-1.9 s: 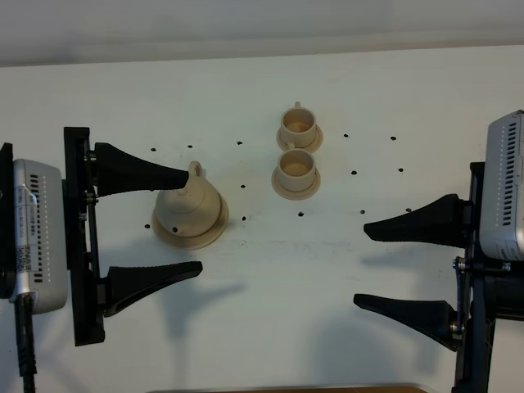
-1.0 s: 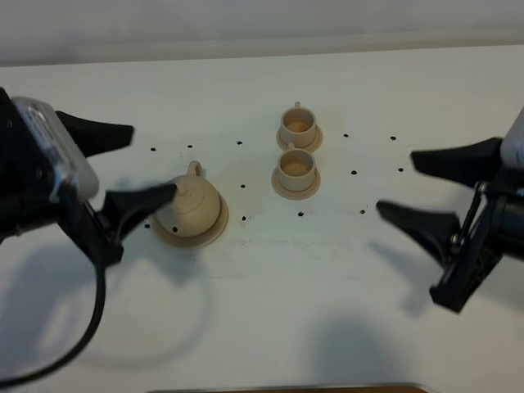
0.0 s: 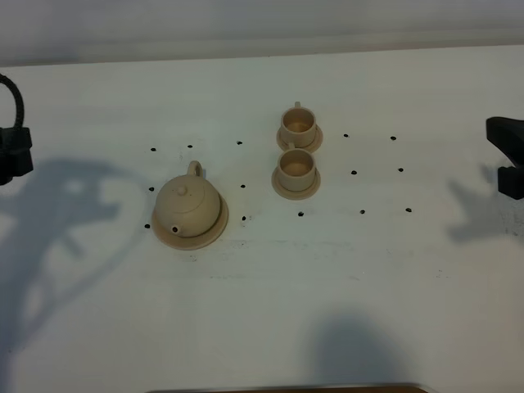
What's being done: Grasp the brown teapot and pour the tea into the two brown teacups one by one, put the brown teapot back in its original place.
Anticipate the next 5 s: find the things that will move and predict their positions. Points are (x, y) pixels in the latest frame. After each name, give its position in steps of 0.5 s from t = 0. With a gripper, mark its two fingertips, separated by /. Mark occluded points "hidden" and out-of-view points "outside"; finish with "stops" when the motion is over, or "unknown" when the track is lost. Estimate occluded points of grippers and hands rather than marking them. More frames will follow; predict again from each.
left gripper: outside outside outside outside (18, 180)/(23, 205) (29, 160)/(35, 185) (46, 133)/(52, 159) (77, 132)/(83, 158) (90, 122)/(94, 148) (96, 113)/(101, 140) (103, 122)/(108, 147)

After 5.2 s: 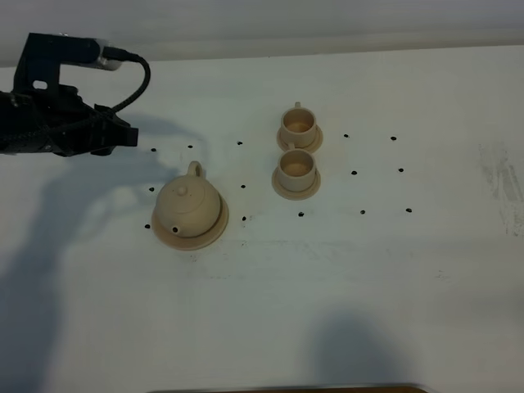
left gripper: (106, 126)/(111, 151) (115, 118)/(120, 142) (124, 110)/(128, 133) (163, 107)/(167, 129) (181, 118)/(187, 140) (198, 130)/(206, 152) (204, 139)/(212, 160) (200, 144)/(208, 164) (197, 144)/(204, 165) (195, 145)/(201, 166) (192, 149)/(198, 169)

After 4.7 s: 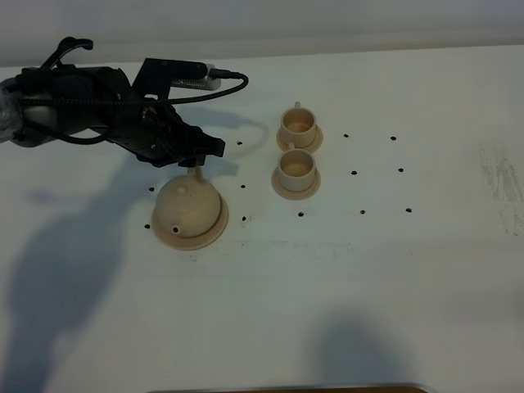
left gripper: (193, 146)/(200, 166) (191, 151)/(197, 171) (189, 150)/(193, 170) (189, 150)/(192, 170) (187, 153)/(190, 172) (181, 151)/(183, 170) (174, 149)/(177, 167) (171, 151)/(174, 170) (168, 151)/(171, 170) (161, 150)/(164, 169) (154, 149)/(156, 168)

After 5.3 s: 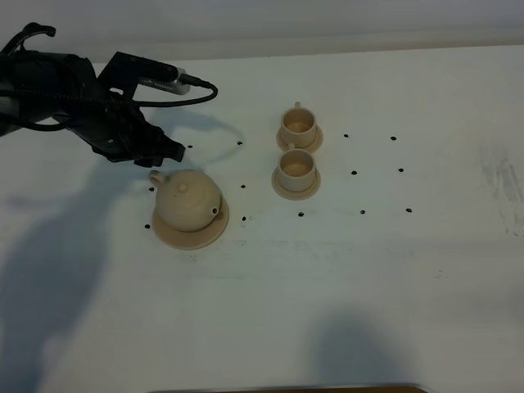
left gripper: (150, 148)/(152, 167) (150, 148)/(153, 166) (150, 156)/(154, 175) (148, 164)/(153, 182) (145, 166)/(150, 183) (138, 168)/(144, 184) (132, 174)/(140, 189) (127, 189)/(140, 201) (126, 204)/(141, 215) (131, 215)/(148, 225) (129, 217)/(147, 227)

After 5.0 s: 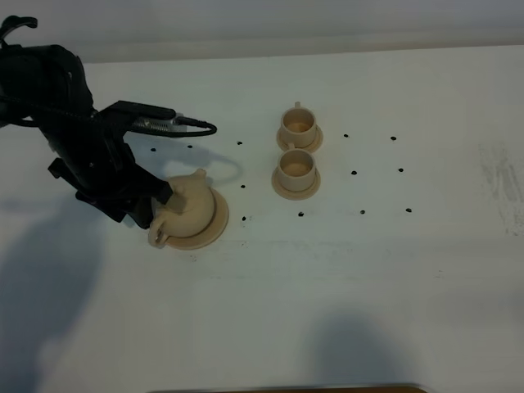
left gripper: (129, 217)/(147, 227) (134, 213)/(154, 223) (135, 228)/(156, 239) (133, 230)/(152, 242) (133, 232)/(153, 246) (137, 229)/(156, 242) (141, 227)/(158, 238) (144, 223)/(161, 234) (146, 226)/(162, 237) (148, 228)/(165, 239) (150, 229)/(168, 240)

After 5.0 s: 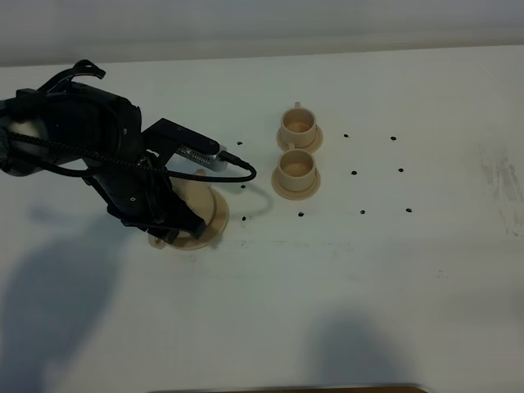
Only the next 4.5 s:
brown teapot: (182, 207) (182, 207) (182, 207) (182, 207) (180, 206) (178, 206) (177, 193) (185, 172) (195, 157) (209, 155)
left gripper: (151, 229)/(169, 240) (151, 228)/(169, 238) (151, 228)/(168, 237) (153, 230)/(163, 237) (150, 230)/(159, 236) (147, 229)/(154, 234) (145, 215)/(152, 220) (150, 192)/(157, 199) (158, 177)/(165, 183) (171, 172)/(178, 179)

